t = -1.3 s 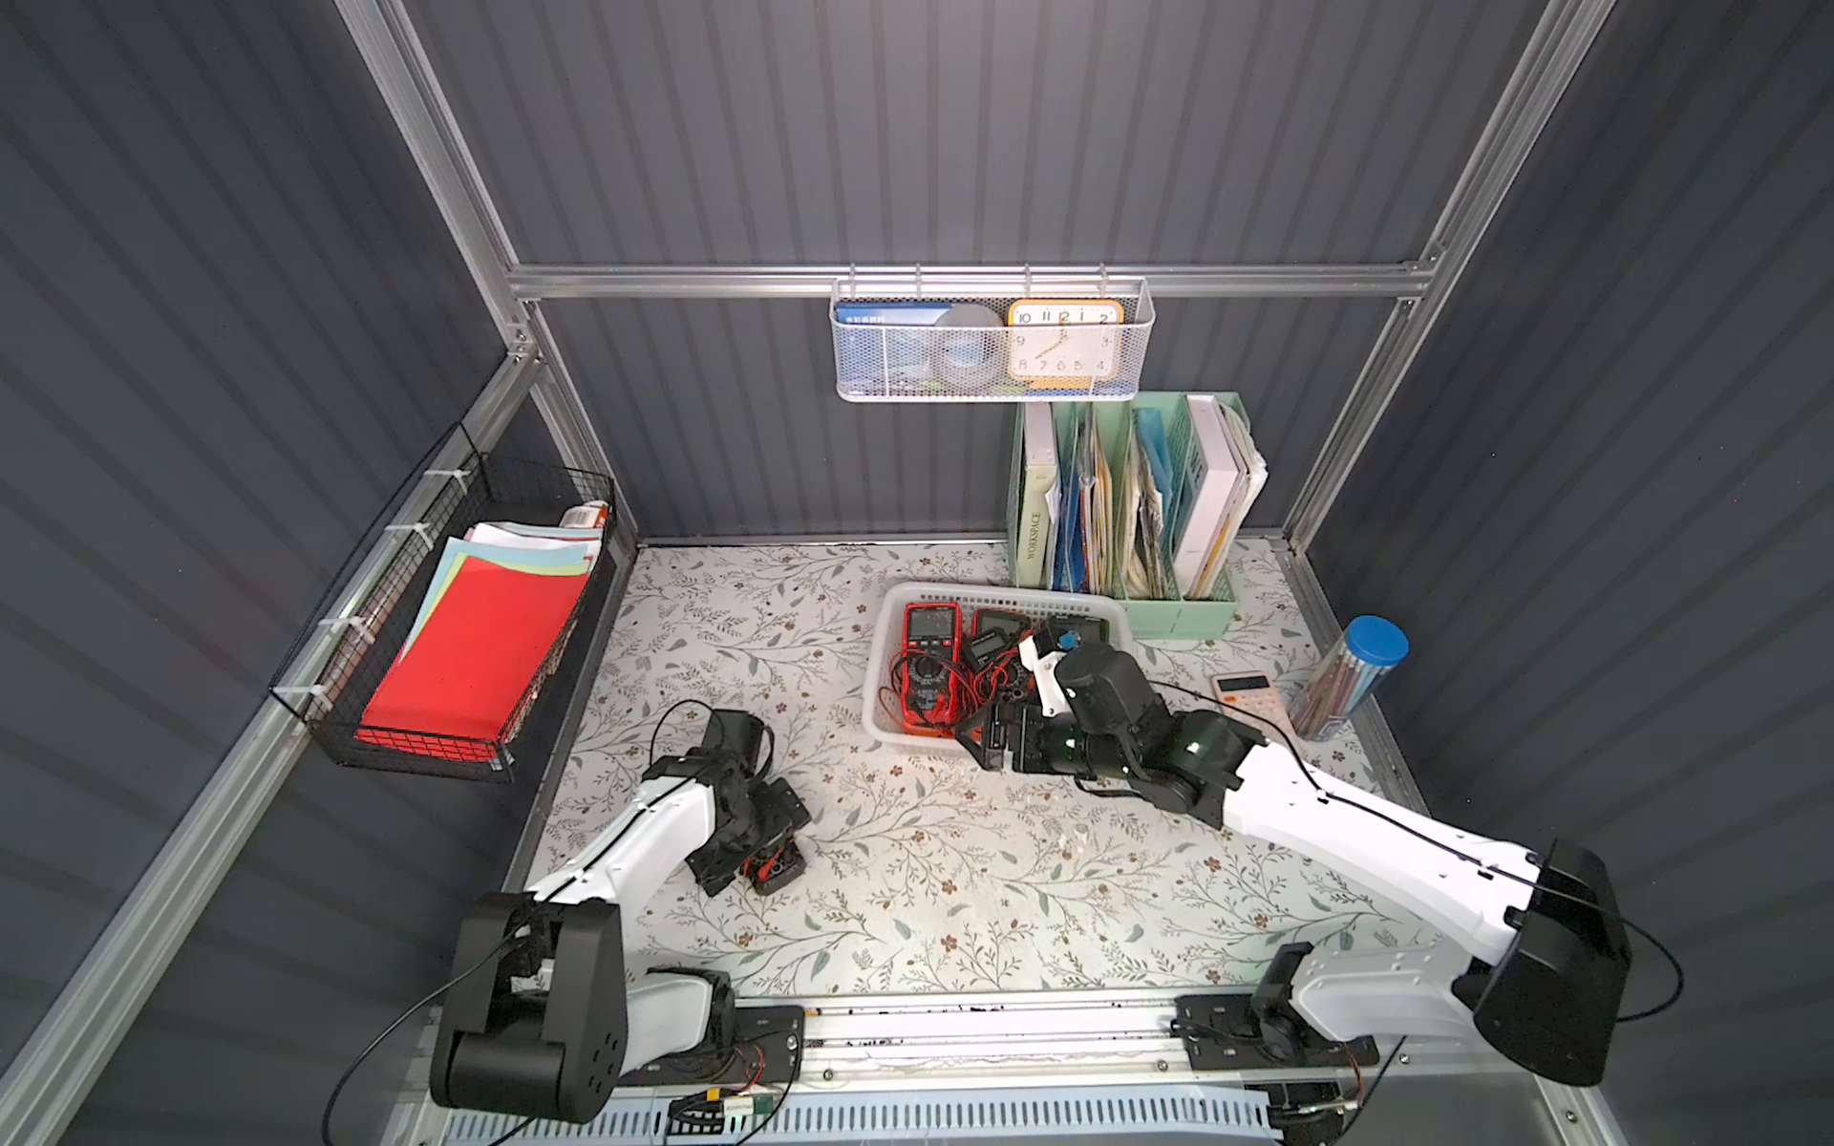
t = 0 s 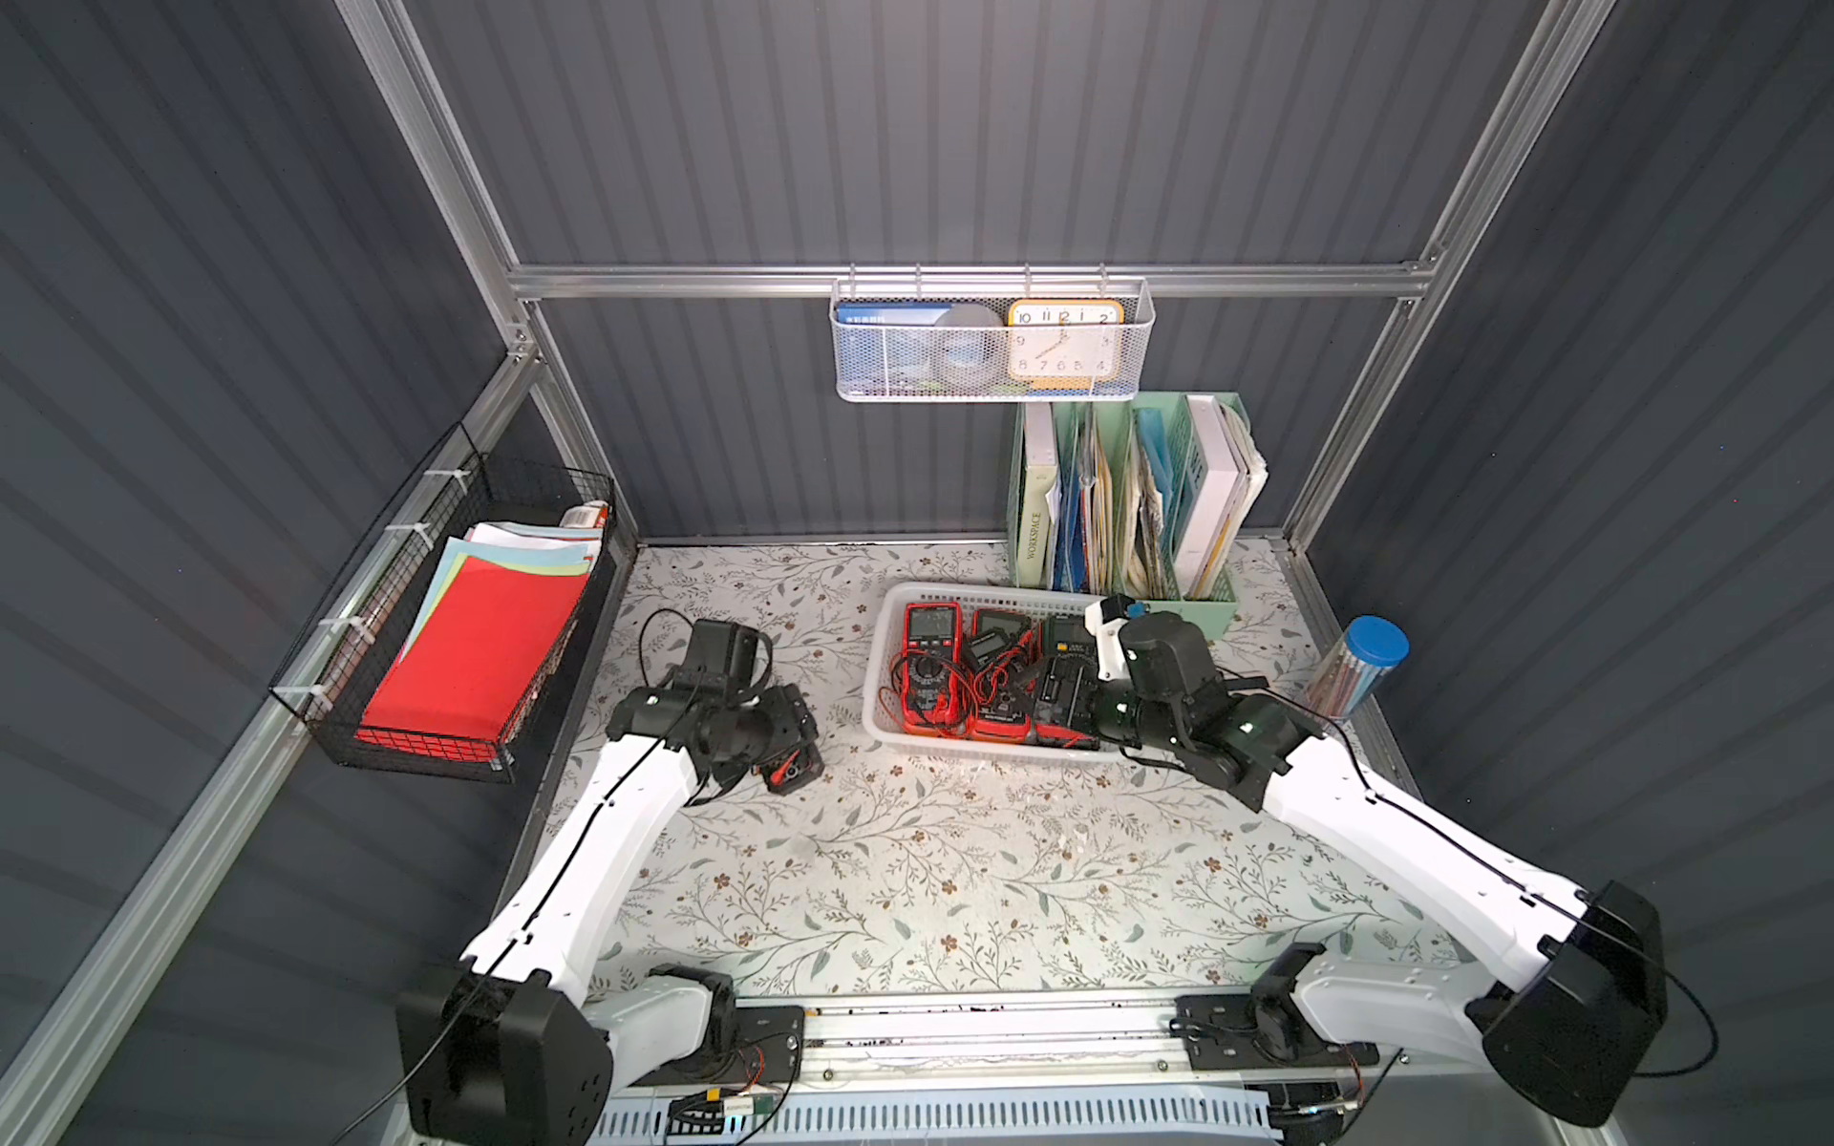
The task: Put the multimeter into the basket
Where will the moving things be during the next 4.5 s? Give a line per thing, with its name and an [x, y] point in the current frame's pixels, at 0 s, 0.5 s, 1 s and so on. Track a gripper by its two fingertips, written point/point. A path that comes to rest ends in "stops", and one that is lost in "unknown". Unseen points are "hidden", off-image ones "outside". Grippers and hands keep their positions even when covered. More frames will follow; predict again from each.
small red multimeter with leads: [791, 753] [864, 706] [925, 674] stops
robot's left gripper: [760, 751]/[811, 723] [873, 645]/[927, 643] [909, 639]/[959, 649] [910, 644]/[974, 659] [910, 611]/[976, 625] [887, 577]/[959, 591] [798, 662]/[872, 688] [717, 725]/[789, 738] [742, 729]/[807, 737] [732, 718]/[795, 721]
robot's right gripper: [1011, 684]/[1067, 698] [1046, 682]/[1098, 703] [1057, 700]/[1110, 725] [1061, 698]/[1114, 723] [1063, 696]/[1115, 722] [1081, 663]/[1136, 687] [1179, 626]/[1248, 656] [1255, 661]/[1327, 696] [1201, 698]/[1268, 715] [1192, 675]/[1259, 688]

